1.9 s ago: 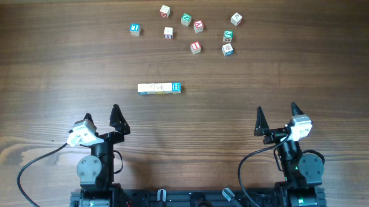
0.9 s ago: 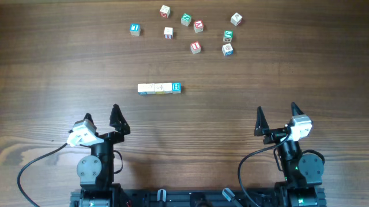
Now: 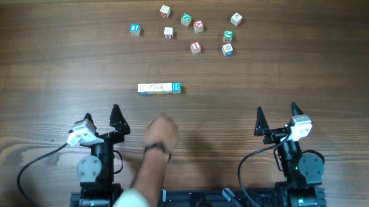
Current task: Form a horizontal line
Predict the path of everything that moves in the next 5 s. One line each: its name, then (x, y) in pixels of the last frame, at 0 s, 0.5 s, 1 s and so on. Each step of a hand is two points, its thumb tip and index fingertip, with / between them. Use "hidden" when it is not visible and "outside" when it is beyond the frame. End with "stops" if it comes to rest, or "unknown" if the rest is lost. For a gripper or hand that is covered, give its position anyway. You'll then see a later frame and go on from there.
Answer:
white block with blue side: (142, 89) (142, 89) (137, 67) (136, 63) stops
white block with pale green side: (150, 89) (150, 89) (156, 70) (155, 62) stops
white block with yellow side: (159, 89) hidden (208, 56) stops
white block with red side: (167, 88) (172, 55) (172, 55) (187, 56) (191, 56) stops
blue H block: (176, 88) (220, 44) stops
human hand: (150, 122)/(161, 114) (146, 101)/(151, 92) (155, 73)/(167, 61) (154, 70)/(161, 59) outside outside outside outside outside outside outside

